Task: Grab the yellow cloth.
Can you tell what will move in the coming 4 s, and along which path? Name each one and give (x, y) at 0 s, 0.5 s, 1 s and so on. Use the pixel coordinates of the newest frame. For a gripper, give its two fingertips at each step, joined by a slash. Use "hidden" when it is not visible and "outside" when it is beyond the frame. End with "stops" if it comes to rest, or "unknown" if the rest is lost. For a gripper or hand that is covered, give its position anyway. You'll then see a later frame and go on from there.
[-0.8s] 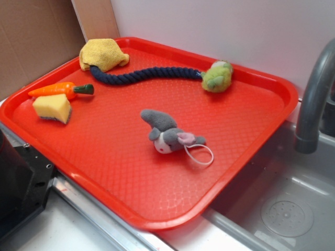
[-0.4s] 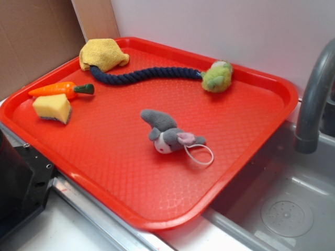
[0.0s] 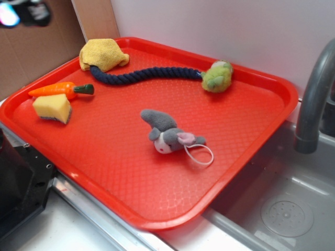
yellow cloth: (103, 54) (103, 54) (103, 54) (103, 54) (104, 55) (101, 47) (95, 32) (89, 16) (90, 8)
robot's right gripper: (24, 28)/(50, 28) (52, 32)/(81, 30) (54, 37)/(83, 37) (76, 46)/(100, 53) (92, 52)/(112, 63) (100, 58)/(112, 62) (79, 26)/(86, 28) outside outside

